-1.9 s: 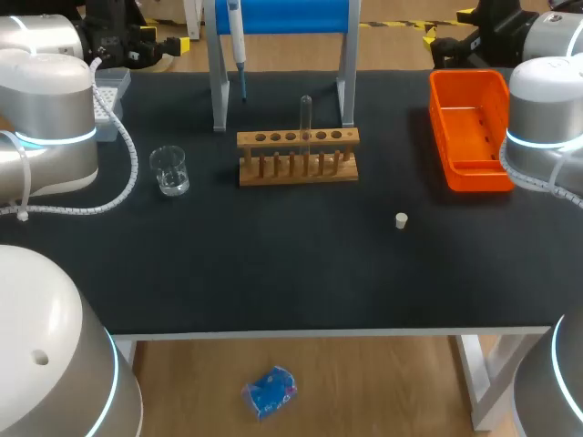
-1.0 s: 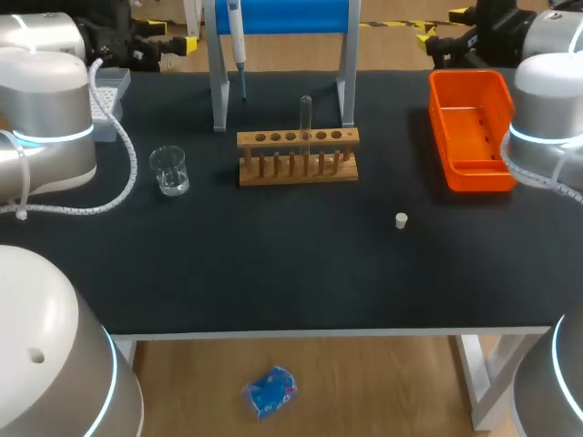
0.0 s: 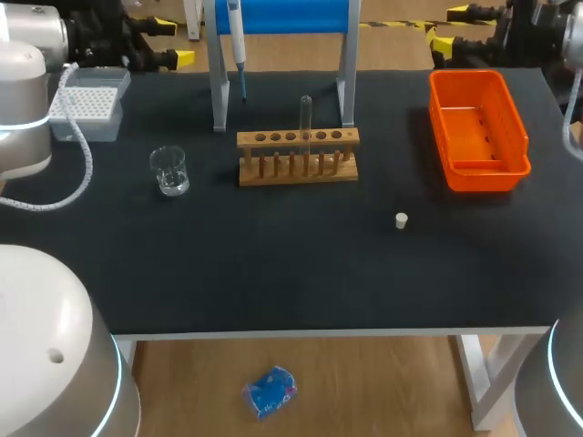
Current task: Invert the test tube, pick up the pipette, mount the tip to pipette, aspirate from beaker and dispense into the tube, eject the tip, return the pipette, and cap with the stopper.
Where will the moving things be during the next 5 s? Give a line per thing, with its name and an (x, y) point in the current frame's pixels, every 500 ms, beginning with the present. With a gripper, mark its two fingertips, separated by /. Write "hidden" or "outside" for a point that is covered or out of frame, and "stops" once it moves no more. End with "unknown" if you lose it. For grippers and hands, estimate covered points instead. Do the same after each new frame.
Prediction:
robot's left gripper: (178, 30)/(193, 54) (202, 61)/(206, 93) (202, 63)/(207, 95) (219, 95)/(226, 123) (222, 97)/(230, 126) (222, 97)/(230, 126) (230, 107)/(236, 136) (237, 113)/(244, 139) (244, 116)/(250, 143) stops
robot's right gripper: (430, 42)/(441, 17) (437, 99)/(430, 67) (440, 99)/(431, 68) (407, 141)/(399, 110) (388, 146)/(382, 116) (364, 146)/(359, 114) (340, 139)/(334, 107) (320, 130)/(315, 99) (304, 133)/(300, 103) (296, 126)/(294, 111) (296, 121)/(295, 114)

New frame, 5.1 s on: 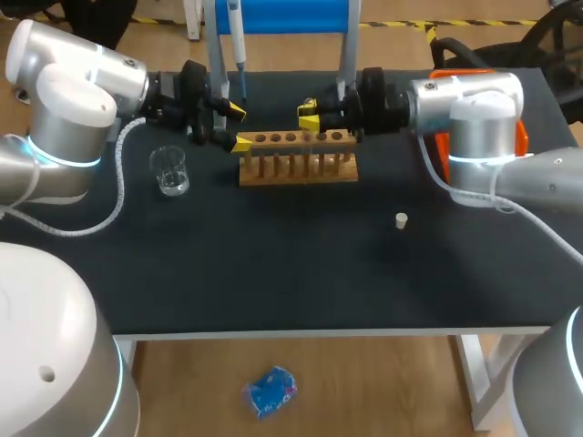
clear glass test tube: (307, 132) (307, 129) (308, 127) (310, 123) (311, 119) (311, 115) (314, 112) (325, 117) (328, 116) (332, 114) (337, 115)
robot's left gripper: (245, 117)/(251, 143) (245, 117)/(251, 143) (245, 117)/(251, 143) (245, 117)/(251, 143) (245, 117)/(251, 143) (245, 117)/(251, 143) (245, 117)/(251, 143) (257, 85)/(259, 122) (256, 84)/(258, 129) (264, 88)/(258, 137) (275, 88)/(262, 132)
robot's right gripper: (296, 121)/(295, 114) (296, 118)/(295, 111) (297, 115)/(296, 107) (299, 111)/(298, 103) (300, 106)/(298, 98) (300, 100)/(298, 92) (302, 90)/(301, 82) (317, 83)/(315, 79) (320, 79)/(316, 79) (320, 69)/(317, 75) (324, 73)/(322, 80)

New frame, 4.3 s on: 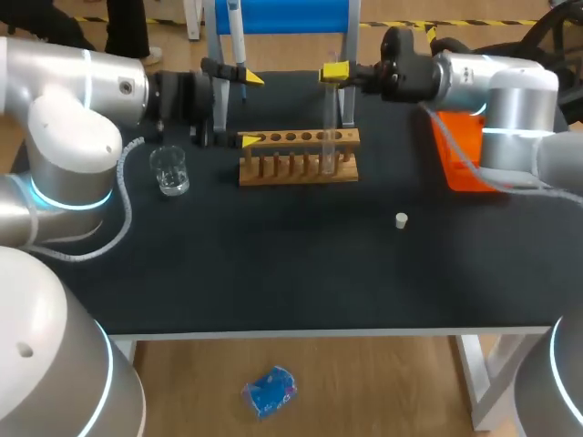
clear glass test tube: (330, 113) (335, 115) (339, 117) (344, 118) (331, 118) (321, 117) (315, 117) (313, 117) (311, 118) (307, 116) (302, 113)
robot's left gripper: (262, 86)/(260, 136) (267, 89)/(256, 135) (289, 102)/(275, 139) (283, 102)/(280, 139) (304, 118)/(299, 147) (325, 114)/(317, 145) (329, 119)/(323, 141) (330, 125)/(326, 140) (328, 130)/(326, 137) (315, 116)/(314, 126) (312, 110)/(312, 121)
robot's right gripper: (320, 70)/(317, 73) (321, 68)/(318, 74) (330, 77)/(329, 85) (329, 78)/(327, 86) (314, 82)/(313, 90) (303, 81)/(302, 89) (296, 81)/(296, 89) (296, 84)/(295, 92) (297, 78)/(295, 92) (326, 64)/(321, 87) (349, 74)/(341, 74)

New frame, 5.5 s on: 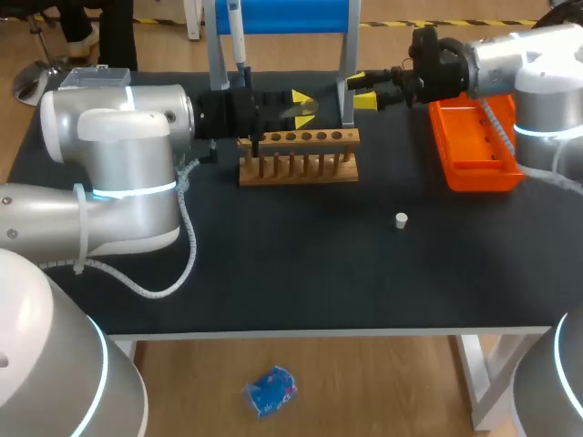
clear glass test tube: (298, 110) (303, 107) (309, 104) (314, 102) (313, 102) (312, 101) (311, 99) (309, 100) (308, 103) (309, 106) (309, 108)
robot's left gripper: (312, 103)/(313, 114) (319, 93)/(321, 104) (322, 89)/(324, 99) (329, 84)/(331, 94) (325, 87)/(327, 96) (325, 83)/(327, 92) (322, 83)/(324, 91) (319, 83)/(321, 91) (319, 85)/(321, 93) (319, 88)/(321, 96) (319, 91)/(321, 99)
robot's right gripper: (350, 102)/(344, 86) (365, 125)/(357, 96) (365, 132)/(353, 94) (361, 142)/(352, 106) stops

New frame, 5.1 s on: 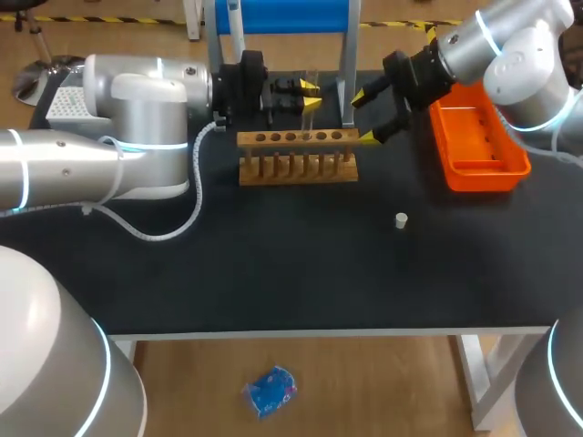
clear glass test tube: (309, 108) (309, 111) (308, 115) (307, 119) (306, 123) stops
robot's left gripper: (319, 91)/(321, 99) (320, 94)/(321, 102) (318, 98)/(320, 105) (316, 103)/(317, 110) (315, 107)/(317, 114) (315, 110)/(317, 117) (310, 99)/(314, 117) (282, 90)/(294, 119) (241, 85)/(264, 111) (236, 88)/(262, 113) (222, 79)/(254, 97)
robot's right gripper: (358, 142)/(351, 110) (358, 142)/(351, 110) (358, 142)/(351, 110) (358, 142)/(351, 110) (358, 142)/(351, 110) (358, 142)/(351, 110) (358, 142)/(351, 110) (358, 142)/(351, 110) (358, 142)/(351, 110) (358, 142)/(351, 110) (356, 127)/(351, 93)

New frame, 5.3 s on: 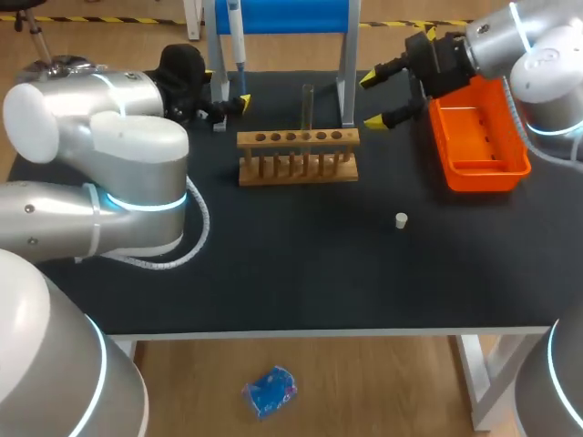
robot's left gripper: (214, 76)/(247, 97) (218, 78)/(252, 99) (195, 81)/(230, 101) (126, 88)/(161, 103) (119, 91)/(153, 107) (55, 91)/(96, 103) (18, 93)/(59, 104) (15, 95)/(54, 105) (33, 88)/(68, 99) (48, 88)/(80, 98) (60, 92)/(78, 97)
robot's right gripper: (363, 124)/(359, 89) (364, 125)/(359, 89) (360, 141)/(355, 106) (368, 199)/(357, 161) (374, 209)/(363, 170) (379, 231)/(366, 193) (376, 251)/(363, 212) stops

